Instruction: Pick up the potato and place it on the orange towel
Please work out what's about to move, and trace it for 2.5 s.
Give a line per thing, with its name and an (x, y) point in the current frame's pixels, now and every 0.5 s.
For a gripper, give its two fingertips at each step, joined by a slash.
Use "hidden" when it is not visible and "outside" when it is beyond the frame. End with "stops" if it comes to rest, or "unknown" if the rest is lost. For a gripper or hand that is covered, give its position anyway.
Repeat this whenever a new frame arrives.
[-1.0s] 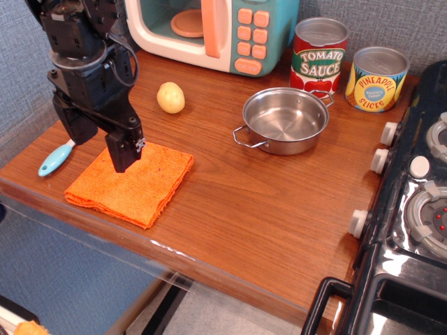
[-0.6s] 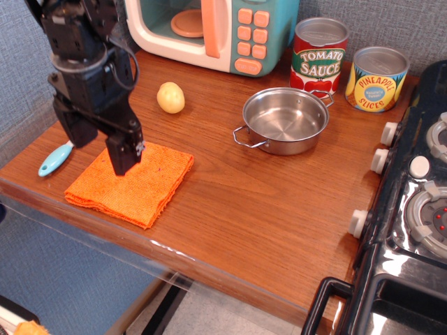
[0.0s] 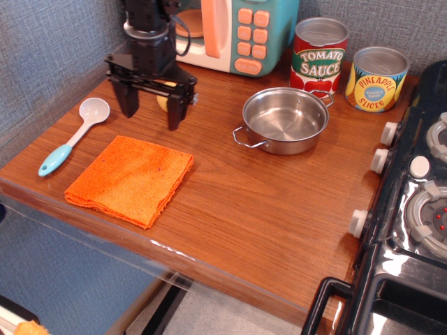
yellow potato: (170, 98) (169, 98) (160, 98) (161, 100) (162, 105) (111, 143)
black robot gripper: (130, 117)/(172, 130) (144, 101)/(187, 107) (139, 108)/(180, 113) (145, 109)/(178, 115) (145, 115)/(182, 126) (95, 151)/(132, 162)

